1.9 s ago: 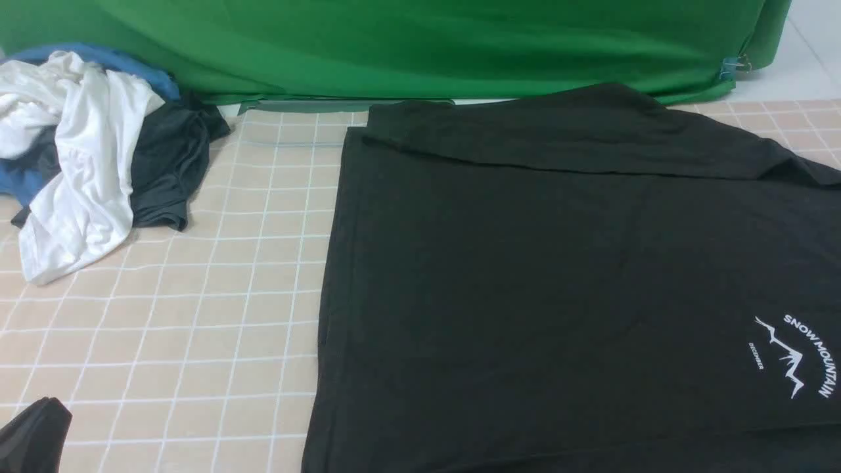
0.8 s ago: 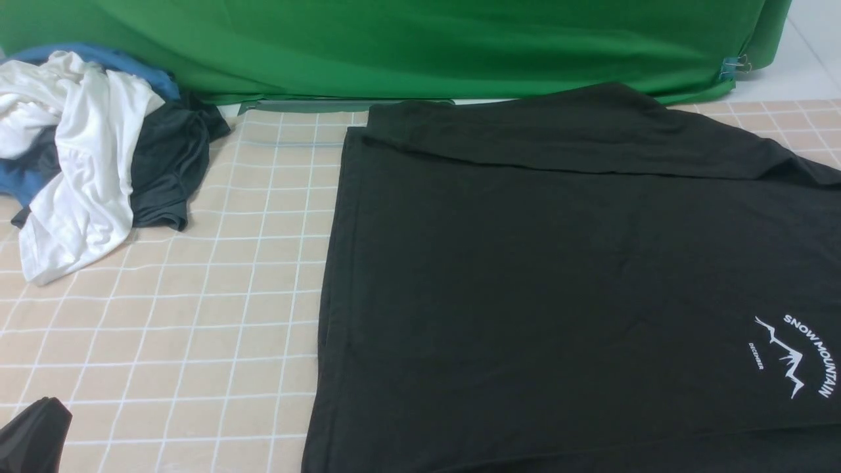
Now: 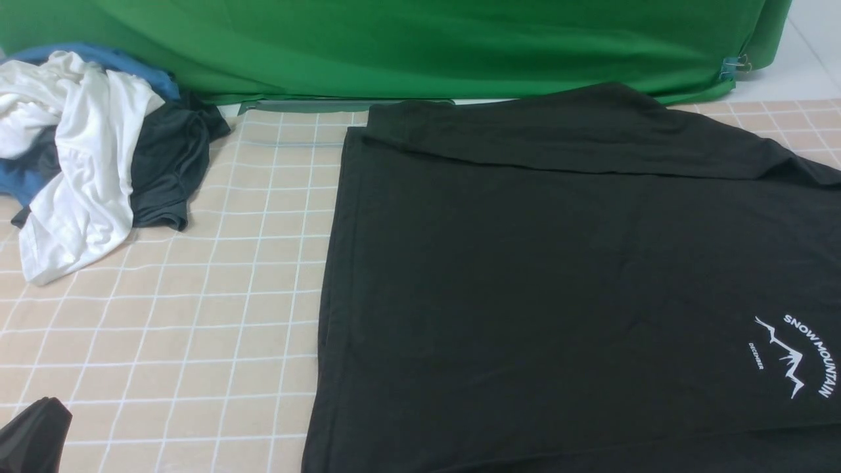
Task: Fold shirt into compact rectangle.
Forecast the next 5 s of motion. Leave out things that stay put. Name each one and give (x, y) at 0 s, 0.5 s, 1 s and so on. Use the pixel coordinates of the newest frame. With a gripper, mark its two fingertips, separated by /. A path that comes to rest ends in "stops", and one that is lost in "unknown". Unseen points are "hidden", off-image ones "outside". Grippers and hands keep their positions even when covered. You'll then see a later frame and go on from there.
robot's left gripper: (47, 414)/(49, 414) (53, 410)/(55, 409) (81, 390)/(80, 388) (20, 289)/(20, 287) (267, 456)/(269, 455) outside outside outside (417, 407)/(420, 408) (362, 240)/(365, 240) (378, 257)/(380, 257)

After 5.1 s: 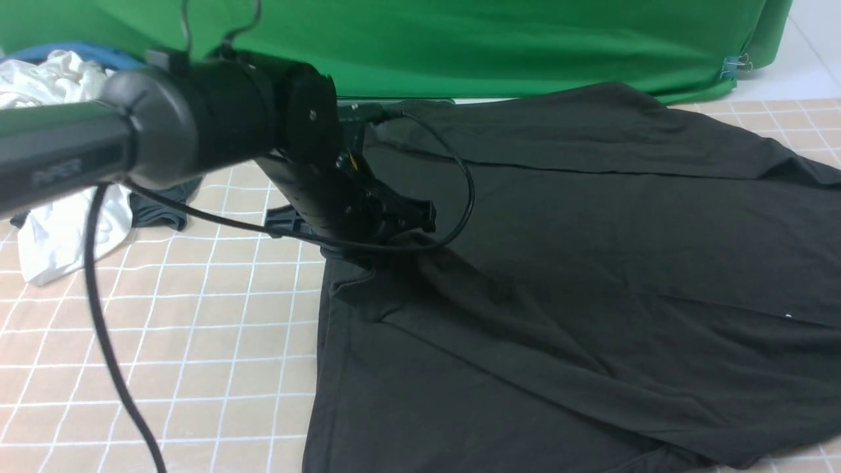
black long-sleeve shirt: (586, 289) (586, 289) (586, 289) (586, 289) (586, 289) (586, 289) (586, 290) (584, 297) (582, 302) stops
robot's left gripper: (378, 261)/(381, 262) (314, 229)/(346, 230) (330, 104)/(368, 86) (364, 132)/(396, 117) (365, 128)/(395, 115) (368, 132)/(393, 122) (381, 127)/(382, 126) (357, 69)/(359, 68) (356, 261)/(359, 260) (315, 296)/(334, 293) (302, 216)/(362, 206)

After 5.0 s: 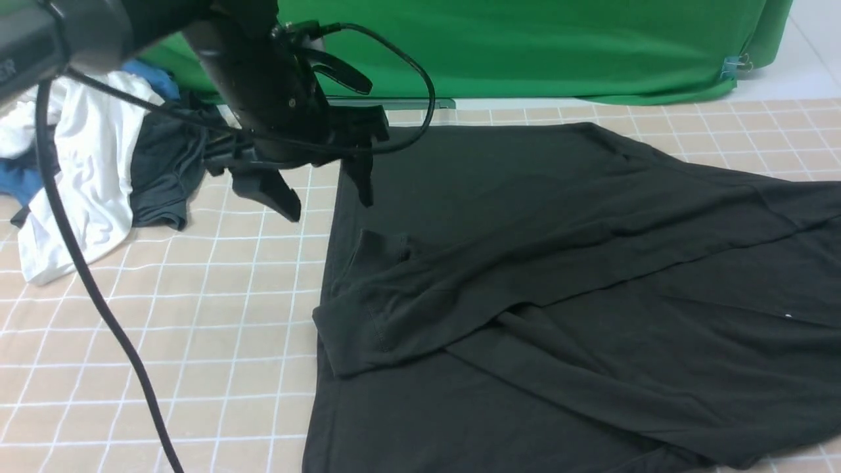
robot's left gripper: (301, 211)/(363, 201) (289, 357)/(291, 357) outside outside outside outside/(341, 472) (308, 450)/(312, 450) (294, 453)/(297, 453) (294, 452)/(298, 452) (299, 445)/(303, 445) (300, 444)/(303, 445)
robot's right gripper: outside (820, 316)/(823, 316) (800, 327)/(803, 326) (798, 323)/(801, 322) (798, 322)/(802, 321) outside outside outside (823, 381)/outside (820, 411)/outside (821, 387)/outside

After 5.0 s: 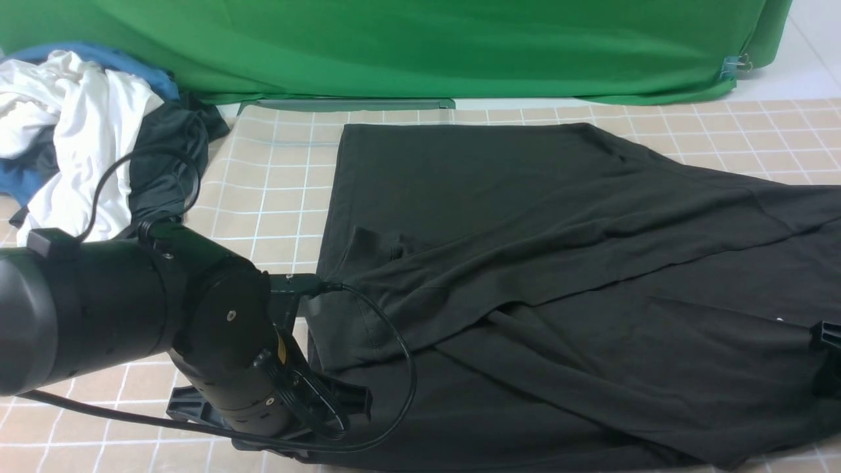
black long-sleeve shirt: (578, 306) (580, 310) (583, 326) (583, 277) (590, 250) (592, 242) (594, 243) stops
robot's left gripper: (300, 444)/(303, 445) (287, 459)/(291, 459) (268, 461)/(272, 461) (320, 251)/(323, 250) (372, 130)/(374, 129) (384, 133)/(387, 132) (371, 138)/(393, 132) (324, 88)/(378, 75) stops
robot's right gripper: (822, 387)/outside outside outside outside outside outside (840, 207)/outside (740, 192)/(797, 182) (686, 234)/(716, 225) (707, 193)/(711, 192) (677, 156)/(684, 154)

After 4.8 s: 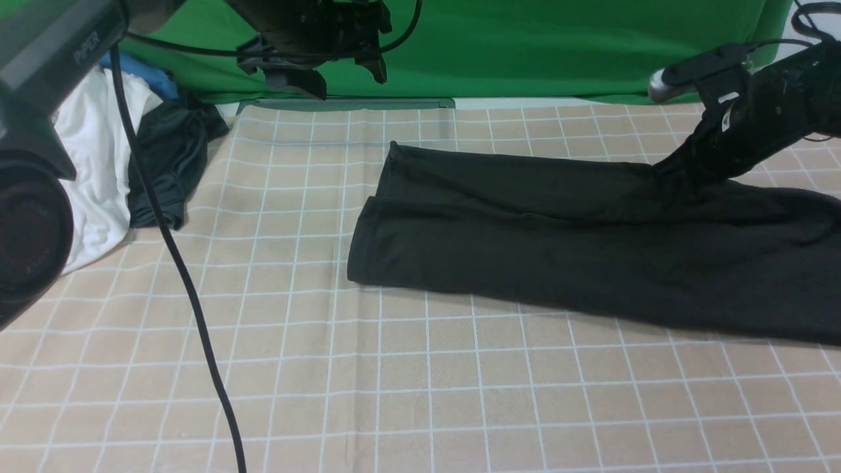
robot's left gripper: (327, 88)/(380, 75) (319, 98)/(372, 87) (350, 143)/(352, 143) (373, 156)/(401, 162) (401, 165)/(435, 171) (436, 154)/(437, 154) (409, 125)/(410, 124) (356, 57)/(357, 57) stops
robot's right gripper: (692, 174)/(696, 173) (683, 156)/(711, 151) (754, 140)/(757, 139) (765, 179)/(768, 178) (762, 172)/(764, 172) (756, 160)/(759, 160) (667, 162)/(685, 154) (570, 200)/(587, 175) (579, 223)/(597, 191) (586, 227)/(601, 201) (594, 209)/(603, 192)

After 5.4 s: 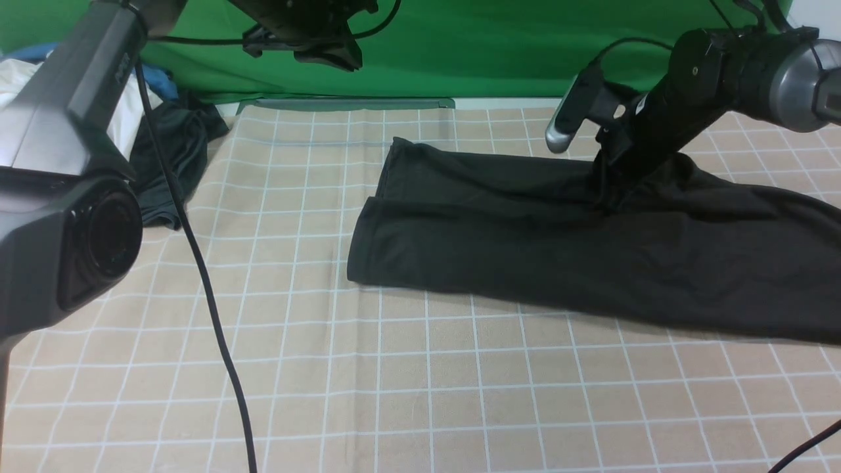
robot's left gripper: (354, 60)/(355, 59) (352, 70)/(353, 70) (342, 73)/(344, 73) (406, 139)/(436, 130) (405, 134)/(439, 126) (418, 146)/(441, 141) (414, 140)/(415, 140) (372, 129)/(374, 129) (354, 142)/(381, 136) (393, 212)/(417, 205) (363, 193)/(373, 190)
robot's right gripper: (595, 189)/(597, 187) (620, 132)/(623, 129) (621, 109)/(646, 89) (759, 75)/(762, 74) (774, 90)/(777, 89) (771, 88)/(774, 87) (770, 88)/(773, 87) (770, 88)/(773, 87) (770, 89)/(773, 89) (770, 105)/(772, 104) (774, 126)/(777, 125)

